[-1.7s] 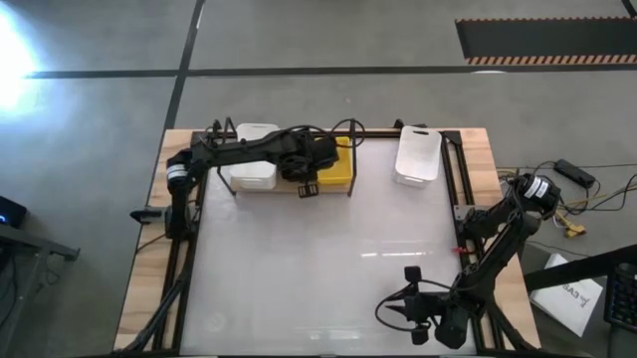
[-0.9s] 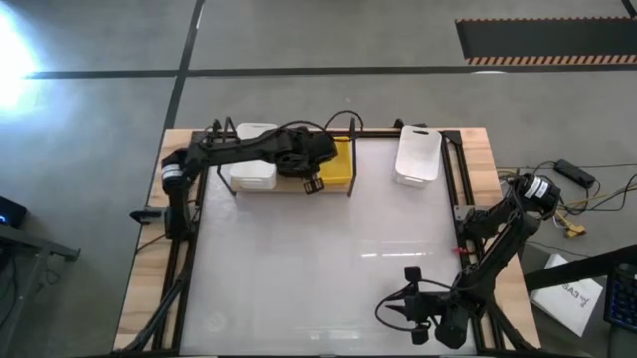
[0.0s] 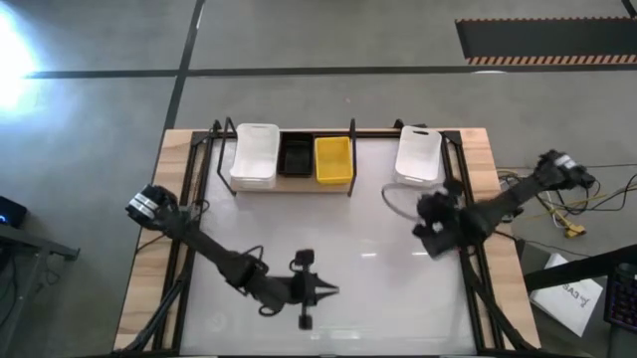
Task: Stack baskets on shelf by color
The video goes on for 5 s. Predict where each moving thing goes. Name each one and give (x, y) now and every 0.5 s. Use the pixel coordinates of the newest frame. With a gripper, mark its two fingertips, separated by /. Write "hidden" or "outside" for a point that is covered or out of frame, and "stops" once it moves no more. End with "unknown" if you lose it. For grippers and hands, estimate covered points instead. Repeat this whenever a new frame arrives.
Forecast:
white plastic basket: (418, 155) (418, 155) (417, 163) (405, 216) (348, 258) (292, 261) (281, 251) stops
robot's left gripper: (339, 286)/(339, 287) (339, 292)/(339, 294) (338, 294)/(338, 295) (333, 306)/(333, 308) (318, 316)/(318, 318) (292, 321)/(292, 322) (286, 328)/(287, 330) (291, 319)/(292, 321) (309, 284)/(310, 292) (292, 284)/(295, 300) (289, 285)/(291, 294)
robot's right gripper: (420, 200)/(422, 197) (404, 176)/(410, 168) (403, 182)/(405, 178) (403, 241)/(403, 241) (345, 309)/(345, 309) (281, 293)/(280, 290) (282, 290)/(279, 279) (348, 292)/(347, 283) (375, 305)/(374, 298) stops

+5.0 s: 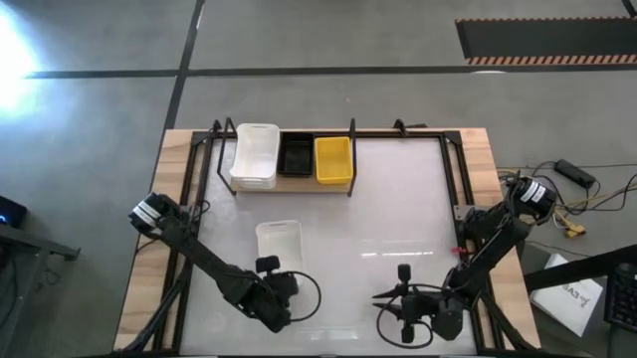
white plastic basket: (280, 252) (273, 252) (265, 234) (269, 184) (257, 149) (252, 143) (254, 150) (256, 155) stops
robot's left gripper: (289, 285)/(291, 294) (284, 285)/(284, 285) (279, 270)/(279, 270) (278, 222)/(278, 222) (255, 163)/(255, 163) (255, 166)/(255, 166) (258, 175)/(258, 175) (259, 178)/(259, 179) (258, 175)/(258, 176) (261, 175)/(261, 176) (262, 169)/(262, 178)

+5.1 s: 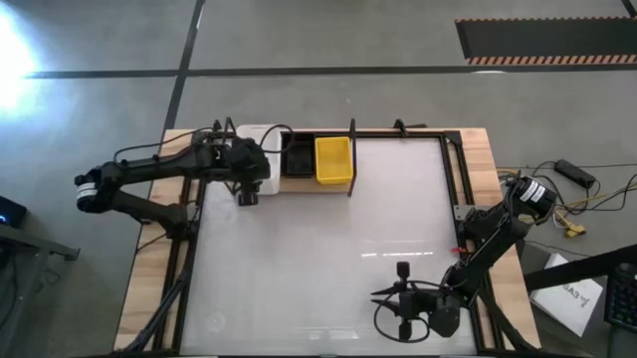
robot's left gripper: (260, 168)/(261, 180) (255, 158)/(257, 174) (262, 186)/(266, 202) (251, 188)/(254, 199) (250, 181)/(254, 191) (260, 190)/(264, 200) (287, 208)/(290, 219) (297, 207)/(301, 217) (296, 203)/(300, 212) (267, 191)/(269, 201) (252, 203)/(252, 203)
robot's right gripper: (371, 299)/(371, 295) (371, 299)/(371, 295) (371, 299)/(371, 295) (370, 297)/(370, 293) (369, 296)/(369, 292) (373, 295)/(373, 291) (405, 254)/(405, 254) (413, 226)/(413, 226) (402, 214)/(402, 214) (399, 195)/(399, 195) (399, 195)/(399, 195)

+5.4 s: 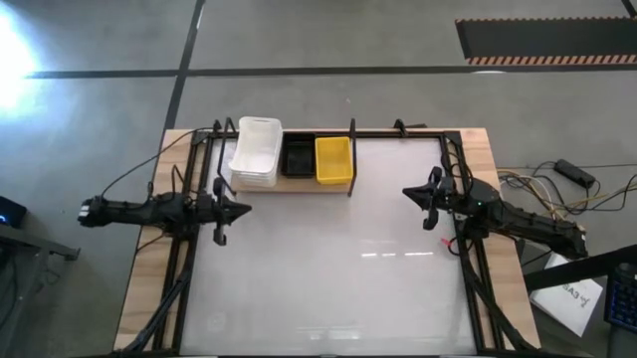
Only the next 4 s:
robot's right gripper: (399, 194)/(399, 194) (398, 200)/(398, 200) (400, 209)/(400, 209) (399, 213)/(399, 213) stops

